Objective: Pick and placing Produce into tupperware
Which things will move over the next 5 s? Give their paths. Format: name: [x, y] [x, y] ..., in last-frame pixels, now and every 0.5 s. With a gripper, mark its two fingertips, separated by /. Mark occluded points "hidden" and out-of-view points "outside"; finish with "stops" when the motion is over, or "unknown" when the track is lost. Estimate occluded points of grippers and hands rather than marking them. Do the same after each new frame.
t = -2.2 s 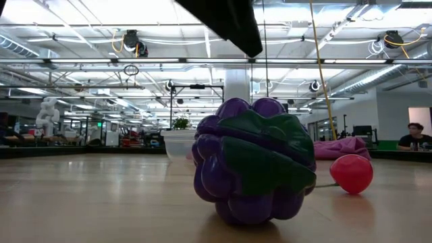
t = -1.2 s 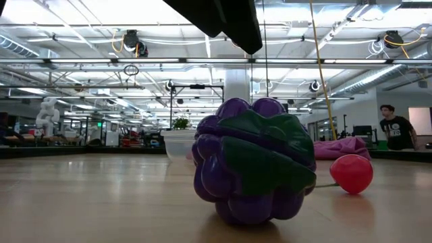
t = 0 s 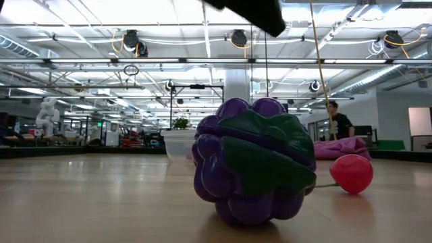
purple toy grapes: [254, 161] [254, 161] [254, 161] [254, 161] [254, 161] [254, 161] [254, 161] [254, 161] [252, 144] [249, 102] [246, 61]
robot's left gripper: [282, 28]/outside [274, 64]/[188, 43] [270, 82]/[156, 73] [289, 76]/[154, 79] [310, 80]/[173, 90] [311, 127]/[185, 164] [321, 138]/[190, 179] [334, 149]/[205, 199] [324, 176]/[200, 233] [303, 184]/[239, 215] [285, 76]/[256, 81]

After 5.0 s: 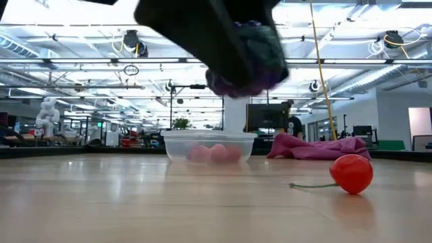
purple toy grapes: [246, 61] [236, 96] [240, 149] stops
robot's left gripper: [285, 76]/[256, 81] [252, 72]/[243, 74] [247, 65]/[246, 62] [226, 80]/[225, 79] [180, 89]/[181, 90] [163, 73]/[167, 70] [166, 67]/[167, 62] stops
robot's right gripper: outside outside outside outside [268, 8]/[263, 20] [243, 52]/[238, 58] [253, 83]/[250, 90] [255, 101]/[254, 111] [263, 107]/[264, 121] [263, 114]/[268, 129] [253, 120]/[257, 134]

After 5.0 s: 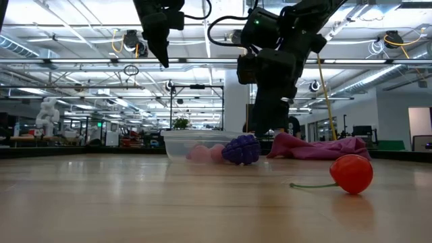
robot's right gripper: [253, 120]/[257, 134] [249, 118]/[254, 133] [246, 116]/[252, 132] [249, 116]/[256, 133] [251, 138]/[258, 153] [245, 136]/[250, 150] [243, 134]/[249, 150] [245, 132]/[250, 150] [237, 128]/[243, 147] [237, 136]/[245, 154] [238, 143]/[246, 156]

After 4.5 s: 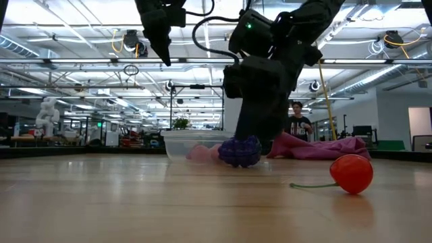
purple toy grapes: [240, 151] [239, 151] [236, 151] [236, 151] [236, 151] [236, 151] [235, 151] [234, 152] [234, 143] [225, 116] [211, 99]
robot's right gripper: [237, 136]/[245, 154] [238, 143]/[246, 156] [232, 138]/[241, 148] [232, 141]/[240, 151] [225, 148]/[233, 157] [229, 150]/[235, 157] [233, 152]/[238, 158] [235, 152]/[239, 158] [236, 151]/[240, 157] [230, 111]/[233, 123] [202, 85]/[206, 96]

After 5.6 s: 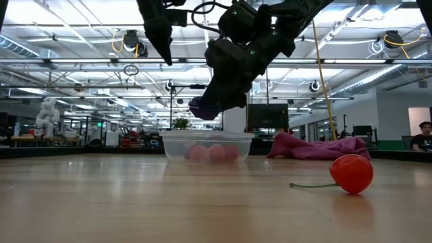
purple toy grapes: [205, 107] [209, 119] [209, 124] [210, 129] [212, 136] stops
robot's left gripper: [171, 65]/[170, 64] [171, 65]/[171, 64] [172, 65]/[171, 64] [172, 65]/[171, 64] [172, 65]/[171, 64] [172, 65]/[171, 64] [169, 65]/[168, 62] [168, 63]/[167, 60] [172, 58]/[170, 54] stops
robot's right gripper: [201, 104]/[206, 113] [206, 117]/[210, 124] [210, 125]/[214, 131] [209, 127]/[213, 133] [208, 126]/[213, 133] [200, 106]/[204, 114] [260, 122]/[262, 130] [299, 113]/[294, 126] [315, 94]/[299, 117] [324, 131]/[311, 147] [338, 146]/[323, 163]

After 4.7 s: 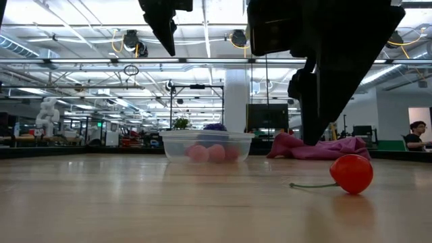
robot's right gripper: [323, 125]/[310, 145] [347, 155]/[329, 171] [351, 175]/[331, 188] [357, 179]/[335, 190] [365, 185]/[343, 192] [391, 192]/[365, 195] [375, 189]/[355, 193] [361, 185]/[346, 193] [356, 185]/[344, 192] [347, 185]/[341, 191] [347, 186]/[342, 191]

